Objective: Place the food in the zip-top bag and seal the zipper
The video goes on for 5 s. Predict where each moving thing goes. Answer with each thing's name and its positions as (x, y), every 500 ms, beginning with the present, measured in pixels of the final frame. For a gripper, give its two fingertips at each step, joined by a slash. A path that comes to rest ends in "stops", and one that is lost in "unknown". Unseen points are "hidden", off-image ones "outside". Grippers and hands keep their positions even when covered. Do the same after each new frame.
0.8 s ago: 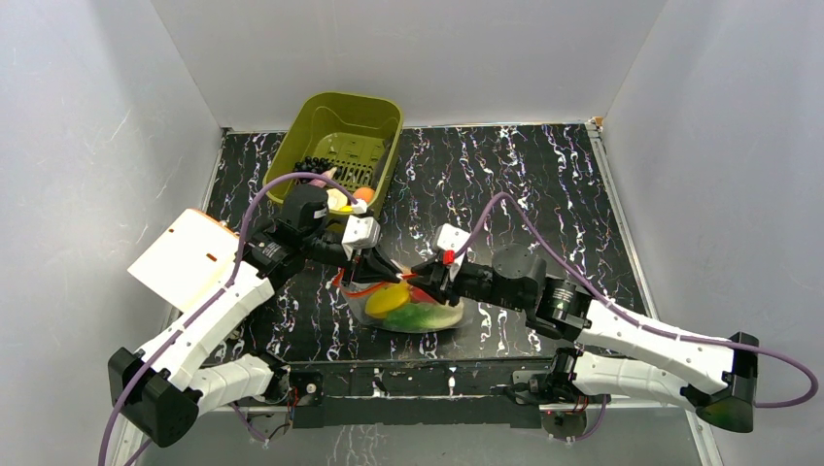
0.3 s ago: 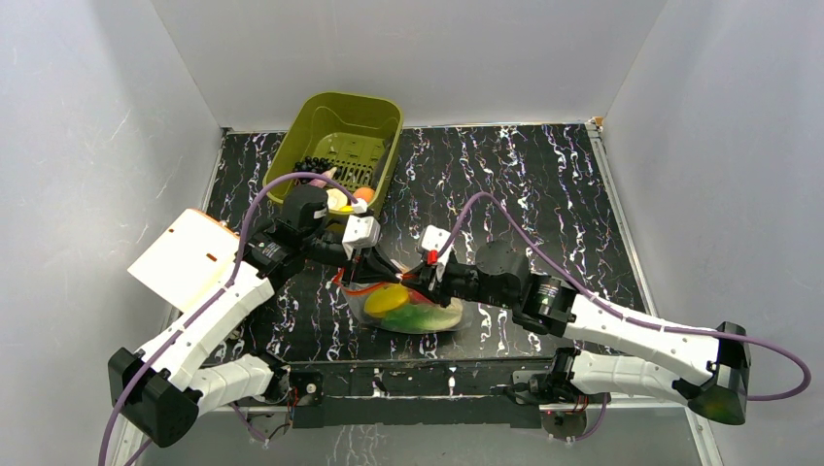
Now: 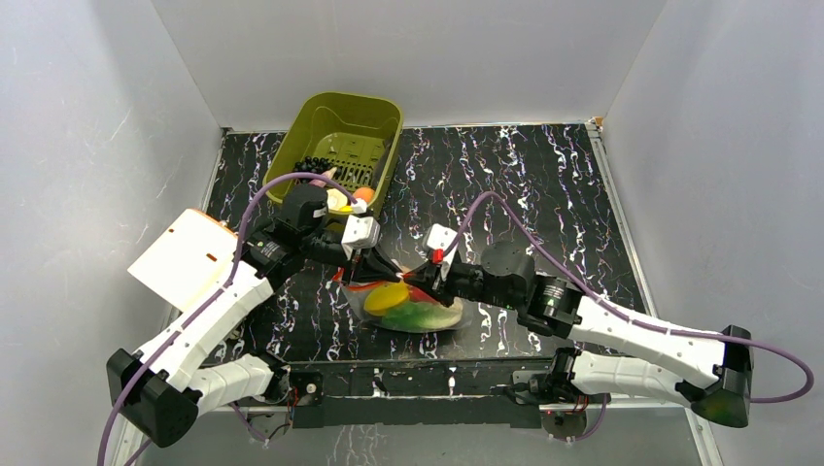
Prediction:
clear zip-top bag of food with red zipper: (404, 300) (400, 304) (395, 308) (392, 311) (399, 308) (405, 305) (417, 299) (432, 292) (435, 290) (430, 291) (417, 301)
left gripper: (399, 279)/(402, 274) (393, 283)/(396, 278) (387, 287)/(391, 282) (382, 291)/(386, 286) (382, 290)/(386, 285) (381, 289)/(385, 284) (378, 288)/(382, 282) (375, 287)/(377, 281) (370, 285)/(372, 279) (363, 279)/(365, 274) (359, 283)/(361, 277)
right gripper: (403, 281)/(406, 274) (401, 285)/(405, 271) (399, 289)/(405, 269) (399, 291)/(405, 267) (405, 284)/(410, 268) (412, 277)/(415, 269) (422, 267)/(425, 262) (435, 256)/(437, 251) (446, 254)/(449, 249) (447, 255)/(449, 250) (429, 277)/(432, 272)

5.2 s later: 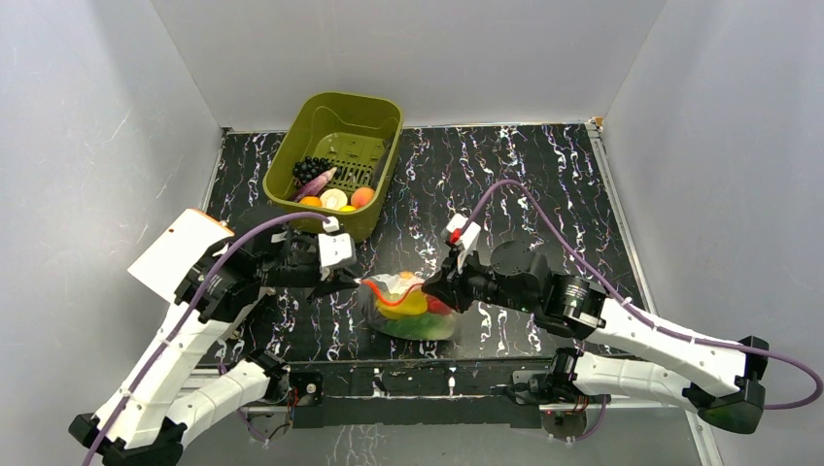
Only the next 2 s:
clear zip-top bag of food with red zipper: (412, 306) (405, 309) (414, 283) (420, 282) (421, 282)
left gripper: (358, 286)/(360, 279) (352, 270)/(357, 261) (342, 256)/(358, 230) (335, 261)/(345, 226) (336, 248)/(348, 214)
right gripper: (421, 288)/(424, 283) (418, 263)/(421, 257) (436, 237)/(436, 223) (443, 243)/(436, 209) (472, 236)/(461, 206)

